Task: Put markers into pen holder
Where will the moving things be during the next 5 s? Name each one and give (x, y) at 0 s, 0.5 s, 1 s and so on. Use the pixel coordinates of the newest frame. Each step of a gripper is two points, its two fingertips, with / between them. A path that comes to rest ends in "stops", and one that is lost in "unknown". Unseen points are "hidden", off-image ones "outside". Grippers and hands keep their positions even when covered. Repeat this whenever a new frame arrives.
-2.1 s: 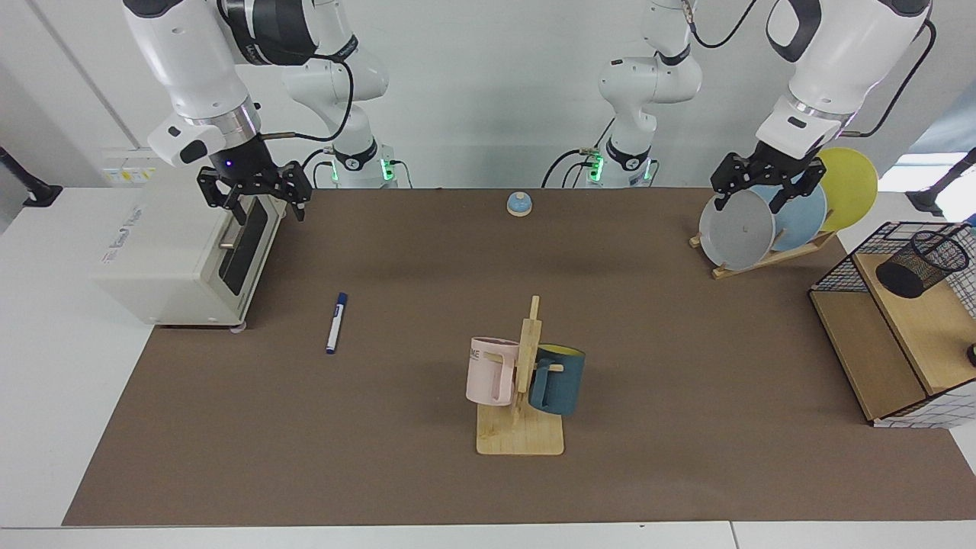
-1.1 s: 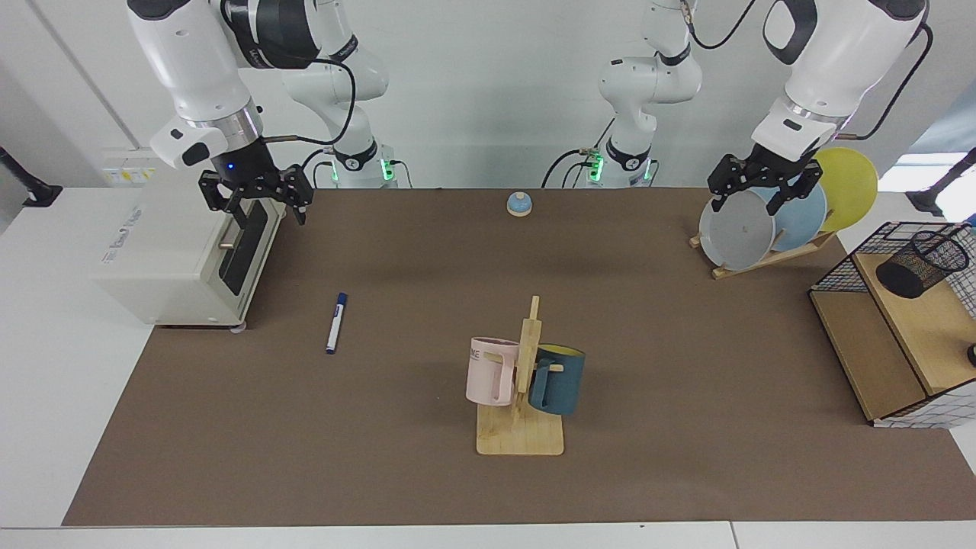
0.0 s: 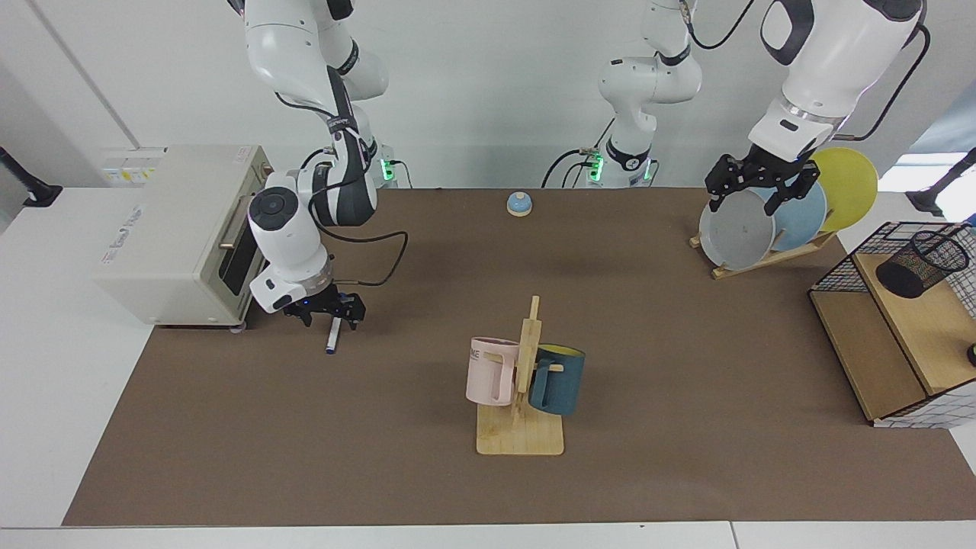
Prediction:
white marker with blue cap: (336, 323) (336, 323) (336, 323) (345, 316) (397, 268) (472, 195) (543, 176) (567, 183) (574, 186) stops
robot's left gripper: (712, 208)/(762, 211) (711, 209)/(760, 212) (708, 209)/(757, 212) (708, 209)/(757, 212) (707, 209)/(756, 213) (691, 200)/(741, 207) (655, 181)/(705, 198) (634, 161)/(671, 194) (615, 152)/(633, 187) (598, 162)/(604, 194) (586, 181)/(587, 187)
robot's right gripper: (308, 324)/(350, 327) (306, 332)/(346, 336) (315, 340)/(341, 343) (327, 343)/(334, 344) (387, 284)/(393, 287) (454, 205)/(459, 210) (514, 186)/(517, 193) (534, 198)/(536, 206) (550, 197)/(552, 204) stops

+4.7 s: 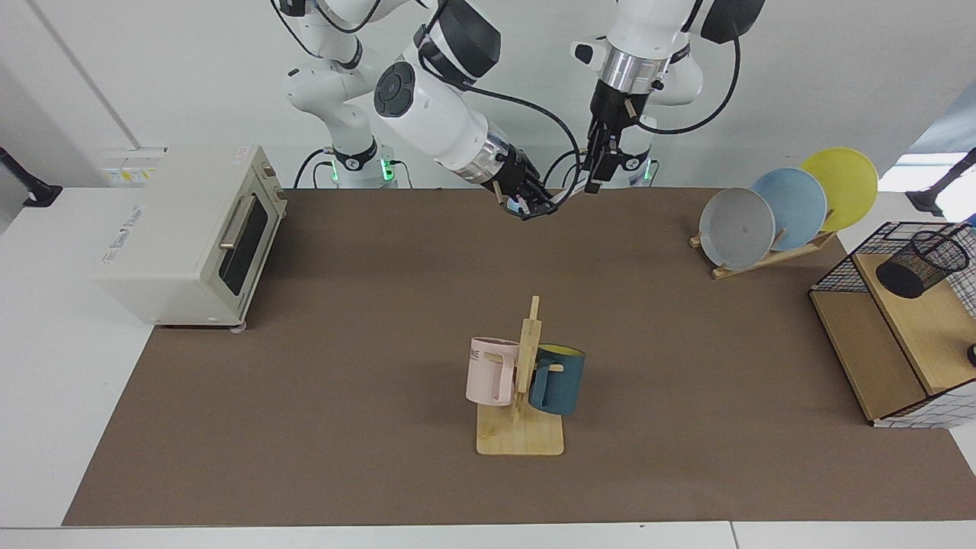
white marker with blue cap: (576, 188) (576, 188) (596, 202) (688, 218) (802, 221) (894, 214) (957, 213) (960, 224) (944, 257) (939, 269) (937, 270)
robot's left gripper: (587, 170)/(590, 192) (586, 181)/(587, 187) (607, 187)/(609, 193) (704, 201)/(708, 207) (818, 198)/(824, 204) (930, 187)/(937, 193) outside outside (955, 206)/(973, 234) (873, 227)/(901, 266) (737, 241)/(773, 272)
robot's right gripper: (549, 198)/(551, 205) (550, 197)/(552, 204) (515, 182)/(527, 208) (377, 187)/(416, 203) (267, 223)/(321, 218) (258, 226)/(313, 221) (215, 225)/(267, 226) stops

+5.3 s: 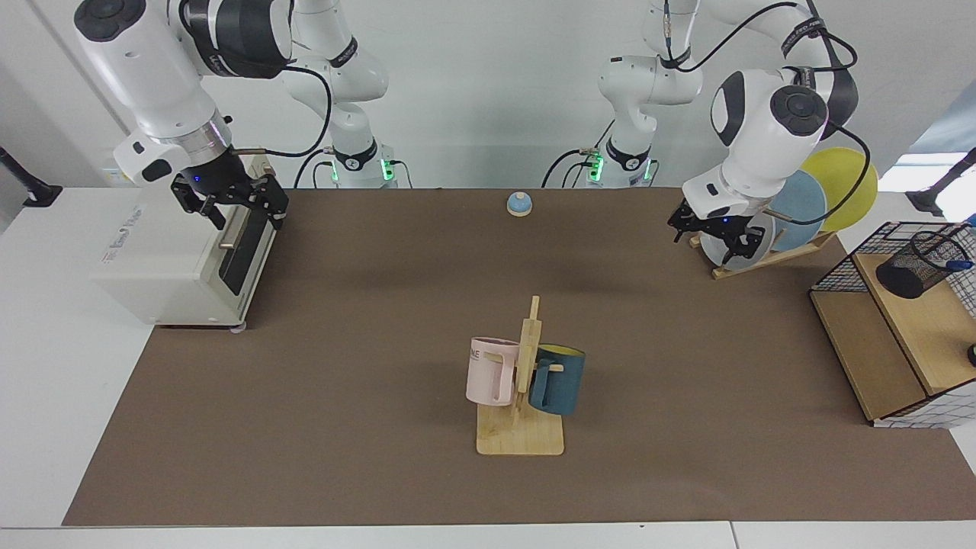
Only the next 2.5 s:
robot's left gripper: (677, 239)/(721, 258) (681, 246)/(725, 247) (730, 223)/(779, 220) (728, 181)/(775, 176) (722, 197)/(770, 194) (719, 211)/(768, 210)

